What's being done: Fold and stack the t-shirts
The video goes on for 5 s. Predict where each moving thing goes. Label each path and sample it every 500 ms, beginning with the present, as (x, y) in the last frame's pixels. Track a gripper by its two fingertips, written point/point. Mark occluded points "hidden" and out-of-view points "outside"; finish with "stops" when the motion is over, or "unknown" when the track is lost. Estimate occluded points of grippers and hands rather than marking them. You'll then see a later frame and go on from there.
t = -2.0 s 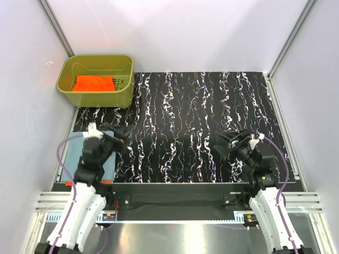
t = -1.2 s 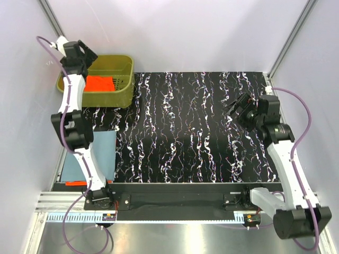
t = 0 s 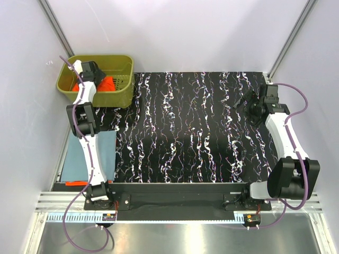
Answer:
orange t-shirt: (94, 84) (95, 85) (97, 85) (105, 70) (123, 74) (158, 138) (166, 153) (167, 153) (175, 142) (197, 79) (183, 143)
robot's left gripper: (92, 88)/(101, 77) (95, 85)/(98, 78) (98, 79)/(98, 79) (95, 58)/(95, 58) (113, 26)/(113, 26) (143, 91)/(156, 89) (138, 160)/(153, 157) (133, 173)/(148, 165) (153, 131)/(153, 131) (143, 56)/(143, 56) (129, 125)/(144, 124)
robot's right gripper: (233, 108)/(246, 120) (234, 111)/(247, 123) (234, 114)/(246, 127) (232, 111)/(244, 124) (219, 111)/(233, 121) (211, 126)/(223, 135) (183, 148)/(195, 154) (188, 160)/(197, 163) (208, 133)/(208, 133) (250, 52)/(250, 52) (198, 152)/(210, 157)

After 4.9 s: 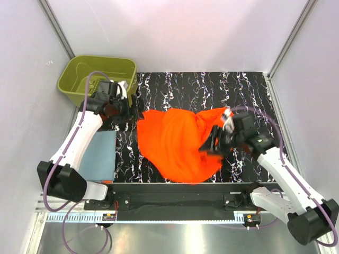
orange t-shirt: (181, 143) (188, 144) (189, 144) (190, 135) (194, 125) (190, 123) (186, 121) stops
robot's left gripper: (130, 121)/(144, 117) (155, 156)/(169, 159) (151, 157)/(167, 157) (152, 121)/(167, 120) (153, 109)/(170, 113) (155, 134)/(170, 133) (149, 131)/(166, 133) (141, 175)/(152, 171) (157, 172)/(166, 166) (162, 169)/(162, 169) (152, 151)/(152, 151)
robot's right gripper: (199, 149)/(207, 152) (211, 127)/(227, 134) (223, 131)/(233, 137) (235, 130)/(244, 137) (239, 124)/(253, 135) (238, 132)/(251, 144) (233, 137)/(247, 149) (230, 140)/(242, 153) (230, 141)/(242, 154) (232, 140)/(244, 153) (244, 138)/(254, 150)

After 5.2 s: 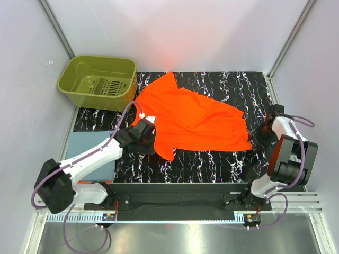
orange t-shirt: (186, 119) (186, 119) (186, 119) (191, 111) (196, 97) (187, 116) (201, 141) (215, 137) (216, 120) (205, 100) (192, 80)
robot's left gripper: (153, 151)/(153, 151) (156, 148)/(156, 148) (157, 148)/(157, 148) (155, 122)/(155, 122) (140, 61)/(140, 61) (35, 71)/(35, 71) (151, 59)/(151, 59) (168, 88)/(168, 88) (173, 82)/(173, 82) (161, 42)/(161, 42) (68, 48)/(68, 48)
robot's right gripper: (249, 141)/(256, 150) (247, 146)/(251, 151) (248, 146)/(250, 149) (258, 125)/(258, 125) (294, 70)/(294, 70) (338, 70)/(338, 70) (276, 82)/(276, 82) (259, 92)/(259, 92) (261, 81)/(261, 81) (278, 61)/(278, 61) (333, 40)/(333, 40)

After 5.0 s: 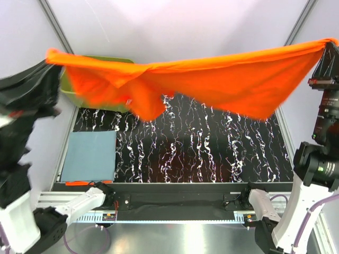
orange t-shirt: (191, 79) (199, 127) (214, 139) (216, 127) (212, 123) (207, 119) (201, 116) (211, 125) (213, 111) (199, 109) (182, 114)
robot's left gripper: (61, 51)/(61, 51) (117, 44)/(117, 44) (167, 95)/(167, 95) (172, 86)/(172, 86) (158, 64)/(158, 64) (98, 69)/(98, 69) (102, 58)/(102, 58) (160, 83)/(160, 83) (161, 70)/(161, 70) (120, 20)/(120, 20) (24, 52)/(24, 52)
robot's right gripper: (334, 41)/(334, 41) (299, 50)/(299, 50) (257, 93)/(257, 93) (266, 89)/(266, 89) (268, 84)/(268, 84) (288, 49)/(288, 49) (293, 40)/(293, 40) (254, 78)/(254, 78) (260, 77)/(260, 77) (284, 30)/(284, 30) (309, 34)/(309, 34)

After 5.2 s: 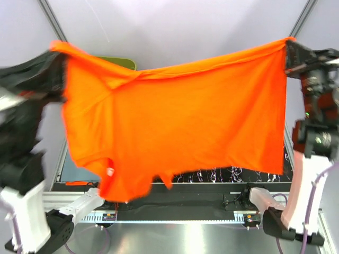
orange t-shirt: (174, 116) (206, 146) (212, 125) (213, 129) (215, 130) (217, 132) stops
robot's left gripper: (68, 41)/(68, 41) (157, 97)/(157, 97) (167, 81)/(167, 81) (170, 97)/(170, 97) (180, 104)/(180, 104) (179, 115)/(179, 115) (180, 119)/(180, 119) (181, 122)/(181, 122) (181, 125)/(181, 125) (182, 124)/(182, 124) (167, 129)/(177, 127)
robot's right gripper: (290, 40)/(290, 40) (252, 93)/(252, 93) (259, 83)/(259, 83) (257, 85)/(257, 85) (259, 83)/(259, 83) (260, 85)/(260, 85) (261, 86)/(261, 86) (260, 92)/(260, 92) (261, 92)/(261, 92) (260, 96)/(261, 96) (259, 95)/(267, 101)

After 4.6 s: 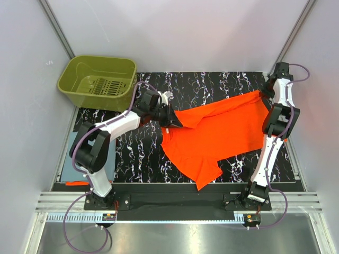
robot's left gripper: (182, 127)/(183, 126) (160, 116)/(169, 114) (161, 110)/(166, 108) (162, 109)/(170, 107) (161, 109)/(164, 108) (161, 109)/(162, 109) (160, 110)/(165, 109) (157, 107)/(165, 105) (161, 107)/(167, 104) (165, 109)/(165, 109) (162, 107)/(162, 107)
robot's right gripper: (261, 96)/(262, 98) (254, 94)/(263, 102) (206, 103)/(213, 111) (202, 116)/(210, 123) (200, 123)/(205, 127) (199, 128)/(201, 130) (197, 129)/(199, 131) (198, 129)/(198, 129) (198, 130)/(198, 130) (198, 129)/(198, 129) (201, 129)/(201, 129)

